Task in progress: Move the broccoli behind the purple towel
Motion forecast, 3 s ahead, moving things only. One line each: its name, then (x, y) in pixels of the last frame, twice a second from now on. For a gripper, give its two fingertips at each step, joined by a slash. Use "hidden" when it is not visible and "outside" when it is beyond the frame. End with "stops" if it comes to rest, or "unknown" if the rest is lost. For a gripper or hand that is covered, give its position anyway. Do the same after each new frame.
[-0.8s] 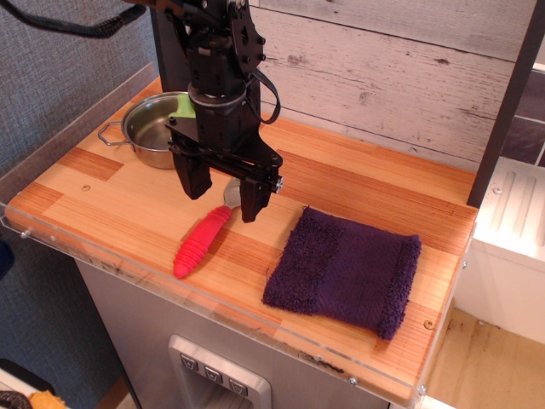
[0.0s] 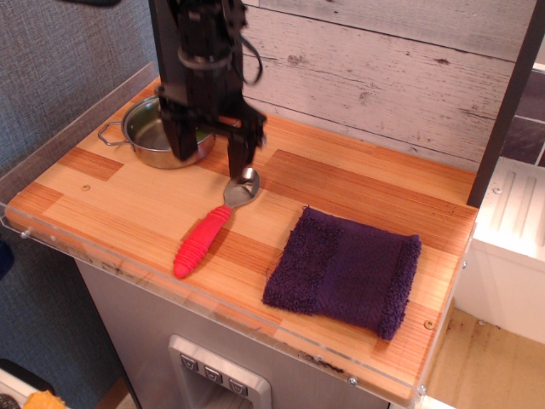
green toy broccoli: hidden (184, 115) (178, 113) (174, 114) (171, 92) (253, 69) (346, 131)
black robot gripper: (185, 158)/(238, 176) (161, 112)/(209, 129) (156, 122)/(197, 134) (154, 132)/(189, 139) (153, 110)/(187, 113) (236, 91)/(269, 99) (323, 151)/(359, 161)

